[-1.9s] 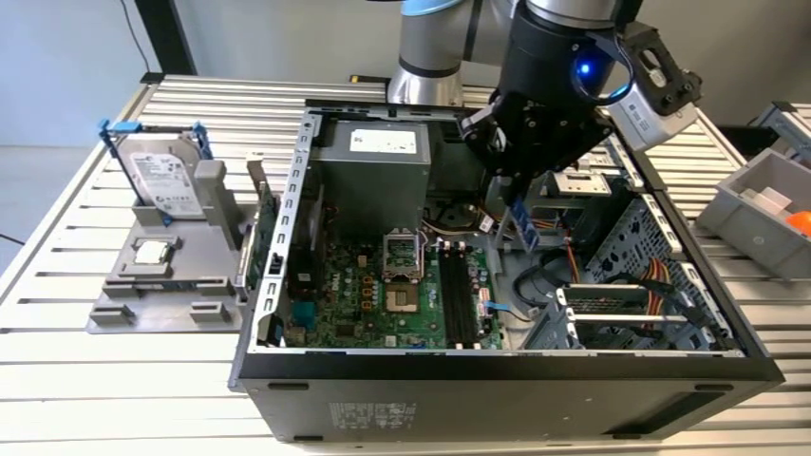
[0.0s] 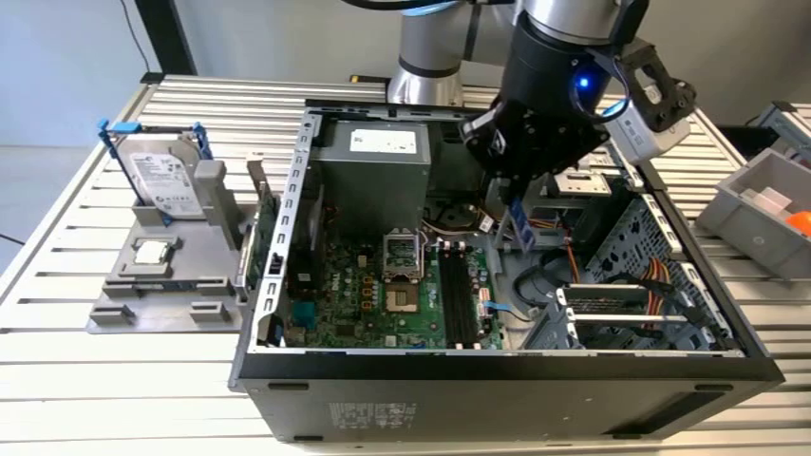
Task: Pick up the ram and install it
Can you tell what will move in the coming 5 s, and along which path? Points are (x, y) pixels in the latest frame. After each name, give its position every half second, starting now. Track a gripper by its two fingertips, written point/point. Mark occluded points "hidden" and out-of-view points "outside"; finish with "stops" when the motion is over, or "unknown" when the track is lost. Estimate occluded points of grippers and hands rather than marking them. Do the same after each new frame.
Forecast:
gripper: (511, 198)/(511, 198) (511, 201)/(511, 201) (511, 204)/(511, 204) (511, 206)/(511, 206) (510, 208)/(510, 208) (509, 212)/(509, 212) stops

